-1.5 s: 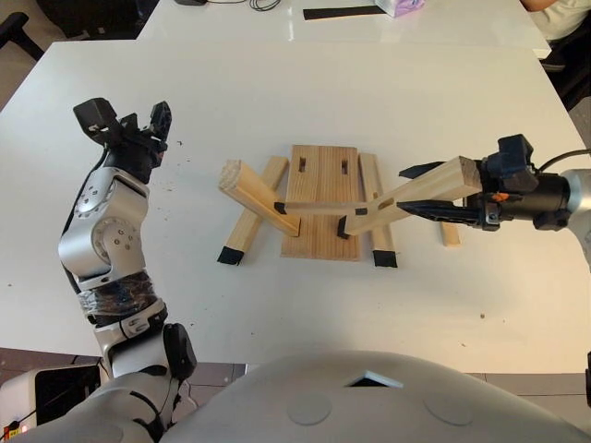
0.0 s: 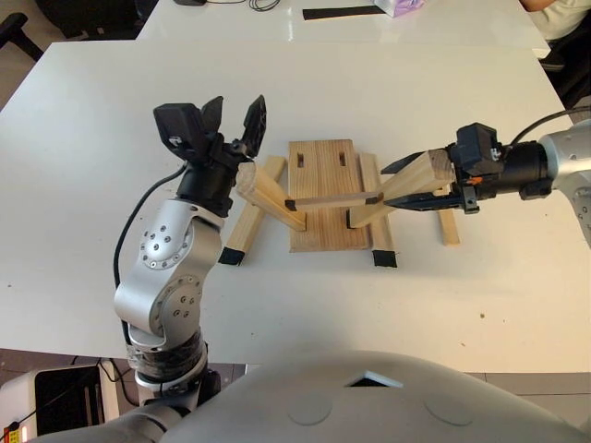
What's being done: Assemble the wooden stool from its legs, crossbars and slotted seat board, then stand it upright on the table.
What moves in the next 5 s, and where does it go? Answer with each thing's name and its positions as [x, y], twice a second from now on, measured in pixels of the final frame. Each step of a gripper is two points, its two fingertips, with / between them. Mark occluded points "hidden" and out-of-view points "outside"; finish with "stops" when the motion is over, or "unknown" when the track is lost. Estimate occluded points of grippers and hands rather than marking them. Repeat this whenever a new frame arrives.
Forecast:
slotted wooden seat board: [325, 195] [325, 199] [325, 202] [322, 200] [320, 195] [318, 193] [317, 185] [323, 181] [319, 180] stops
wooden leg with black tip: [401, 189] [400, 193] [400, 198] [399, 199] [392, 197] [382, 189] [369, 179] [376, 180] [373, 181] [367, 176] [368, 176]
wooden leg with black tip: [270, 197] [268, 203] [267, 210] [265, 208] [263, 202] [258, 190] [248, 168] [256, 169] [252, 175] [248, 171] [249, 168]
short wooden crossbar: [332, 201] [332, 207] [332, 214] [329, 212] [327, 207] [319, 198] [307, 186] stops
left gripper: [222, 96]/[262, 94] [224, 96]/[265, 96] [227, 97]/[268, 97] [224, 92]/[265, 91] [224, 89]/[266, 89] [208, 79]/[251, 78] outside [294, 144]/[320, 151] [313, 155]/[334, 162] [313, 155]/[326, 156] outside
right gripper: [380, 172]/[383, 202] [379, 177]/[383, 208] [378, 182]/[382, 213] [375, 184]/[379, 216] [369, 182]/[370, 214] [362, 171]/[360, 201] [354, 158]/[349, 186] [357, 162]/[353, 191] [353, 164]/[350, 195] [346, 158]/[341, 189] [351, 158]/[346, 186]

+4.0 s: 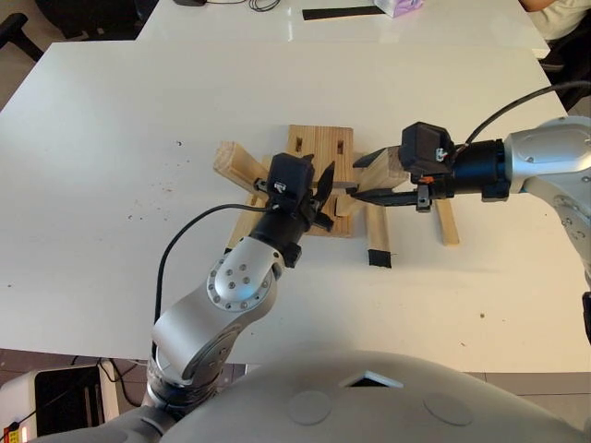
slotted wooden seat board: [319, 180] [317, 183] [317, 184] [330, 183] [332, 185] [326, 188] [320, 190] stops
wooden leg with black tip: [373, 181] [367, 176] [368, 176] [384, 177] [390, 178] [386, 180] [381, 182] [384, 179] stops
wooden leg with black tip: [252, 175] [248, 171] [249, 168] [270, 167] [275, 170] [270, 174] [264, 179] [267, 186] [272, 186] stops
short wooden crossbar: [309, 186] [307, 184] [309, 185] [326, 184] [331, 186] [326, 189] [321, 192] [325, 193] stops
left gripper: [313, 155]/[334, 162] [313, 155]/[326, 156] outside [253, 152]/[261, 155] [248, 155]/[257, 157] [240, 159]/[249, 161] [233, 163]/[242, 165] [221, 160]/[227, 162] [189, 161]/[195, 163] [218, 191]/[223, 192] [209, 183]/[213, 184]
right gripper: [353, 164]/[350, 195] [346, 158]/[341, 189] [351, 158]/[346, 186] [368, 159]/[363, 187] [372, 160]/[369, 189] [366, 163]/[364, 191] [360, 165]/[360, 194] [389, 119]/[381, 163] [472, 67]/[459, 99] [428, 146]/[424, 149] [442, 144]/[437, 147]

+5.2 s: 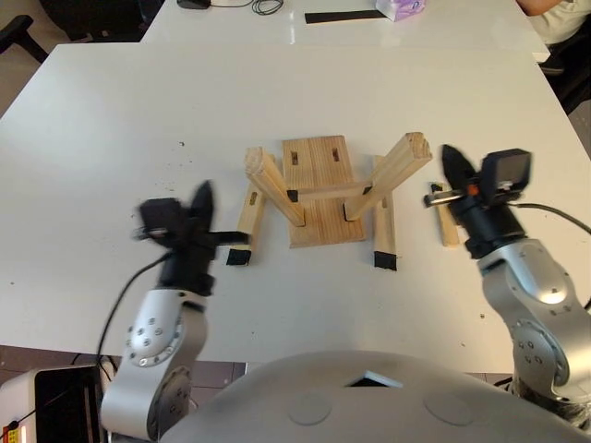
slotted wooden seat board: [319, 190] [321, 193] [323, 196] [324, 198] [324, 198] [324, 198] [325, 198] [328, 198] [327, 206] [326, 212] [322, 208]
wooden leg with black tip: [388, 176] [389, 183] [391, 189] [392, 194] [392, 194] [392, 194] [392, 197] [394, 199] [379, 217] [321, 232] [271, 219]
wooden leg with black tip: [273, 186] [273, 190] [273, 194] [273, 197] [273, 197] [272, 197] [271, 196] [273, 195] [259, 194] [244, 170] [241, 140]
short wooden crossbar: [330, 192] [330, 197] [330, 202] [331, 206] [331, 206] [331, 206] [331, 206] [332, 207] [318, 215] [286, 206] [264, 184]
wooden leg with black tip: [250, 210] [250, 210] [250, 210] [250, 210] [250, 210] [250, 210] [250, 210] [251, 210] [250, 210] [246, 208] [237, 203]
wooden leg with black tip: [383, 212] [386, 212] [388, 212] [390, 211] [390, 211] [390, 211] [390, 211] [391, 212] [390, 212] [396, 216] [401, 221]
left gripper: [205, 180]/[210, 181] [179, 171]/[185, 171] [152, 162]/[159, 162] [146, 137]/[155, 137] [219, 51]/[231, 51] [281, 37]/[291, 38] [307, 92]/[312, 96] [261, 250]/[262, 254] [282, 244]/[283, 248] [286, 217]/[288, 220] [263, 182]/[264, 186]
right gripper: [447, 144]/[442, 147] [460, 128]/[455, 131] [473, 112]/[469, 115] [476, 89]/[471, 91] [437, 33]/[431, 34] [393, 48]/[387, 50] [419, 60]/[413, 62] [405, 115]/[401, 117] [346, 209]/[345, 212] [325, 242]/[325, 246] [334, 186]/[334, 190]

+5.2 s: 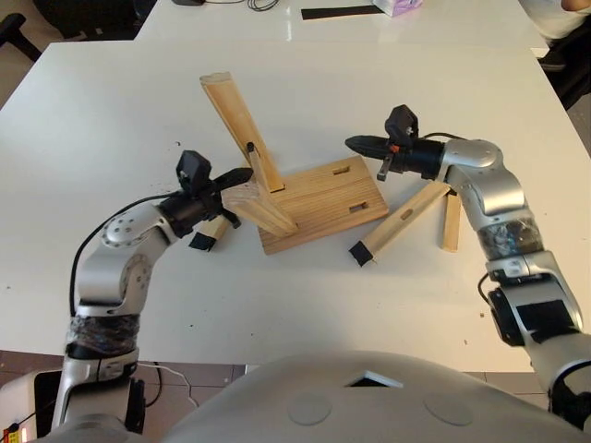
wooden leg with black tip: [259, 209] [260, 209] [251, 193] [246, 142] [364, 112] [374, 113] stops
wooden leg with black tip: [241, 131] [244, 131] [266, 120] [320, 100] [272, 114] [282, 109] stops
short wooden crossbar: [260, 175] [261, 174] [269, 165] [286, 135] [317, 126] [327, 125] stops
left gripper: [251, 169]/[253, 173] [276, 265]/[277, 269] [291, 246]/[292, 249] [281, 213]/[283, 217] [281, 194]/[282, 197] [285, 188]/[286, 192] [231, 112]/[236, 114] [194, 113]/[200, 114] [184, 112]/[190, 114] outside outside
right gripper: [346, 139]/[345, 143] [356, 147]/[355, 150] [346, 162]/[345, 166] [353, 179]/[352, 183] [358, 203]/[357, 207] [360, 204]/[360, 208] [443, 168]/[436, 173] [467, 200]/[443, 209] [464, 223]/[432, 231] [444, 166]/[417, 171] [421, 90]/[402, 93]

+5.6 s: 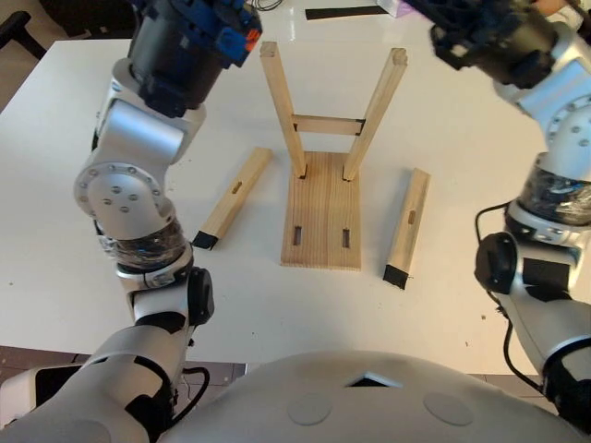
wooden leg with black tip: [232, 198] [232, 198] [232, 198] [232, 198] [232, 198] [232, 198] [232, 198] [232, 198] [237, 199] [242, 201] [245, 201]
short wooden crossbar: hidden hidden [332, 97] [328, 106] [322, 118] [316, 129] [252, 159] [187, 189] [197, 179] [207, 169] [217, 169]
left gripper: outside outside [344, 56]/[359, 96] [340, 70]/[352, 104] [334, 87]/[343, 115] [328, 104]/[334, 126] [263, 140]/[268, 159] [198, 176]/[202, 192] [207, 165]/[212, 181] [216, 154]/[222, 169] [226, 153]/[232, 168]
right gripper: [392, 0]/[383, 0] [377, 54]/[371, 67] [361, 107]/[360, 133] [356, 121]/[357, 150] [353, 124]/[356, 155] [350, 127]/[356, 160] [367, 114]/[364, 144] [384, 101]/[373, 127] [378, 102]/[368, 128] [373, 103]/[363, 128] [369, 104]/[360, 128]

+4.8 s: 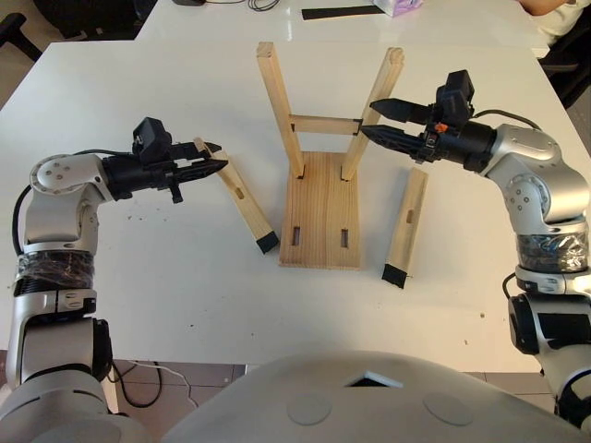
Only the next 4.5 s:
wooden leg with black tip: [245, 201] [244, 201] [240, 200] [238, 208] [238, 213] [238, 212] [238, 209] stops
short wooden crossbar: [212, 162] [222, 175] [220, 173] [219, 179] [222, 184] [223, 184] stops
left gripper: [222, 148]/[228, 162] [229, 159]/[235, 172] [226, 158]/[232, 171] [226, 166]/[231, 180] [230, 172]/[234, 187] [221, 162]/[229, 178] [203, 145]/[218, 162] [186, 127]/[207, 147] [181, 100]/[206, 103] [189, 84]/[216, 81]
right gripper: [369, 104]/[360, 128] [368, 104]/[359, 128] [365, 105]/[355, 128] [358, 119]/[346, 140] [356, 125]/[344, 144] [365, 124]/[352, 141] [376, 124]/[362, 139] [388, 124]/[373, 137] [383, 127]/[369, 139] [379, 128]/[365, 139]

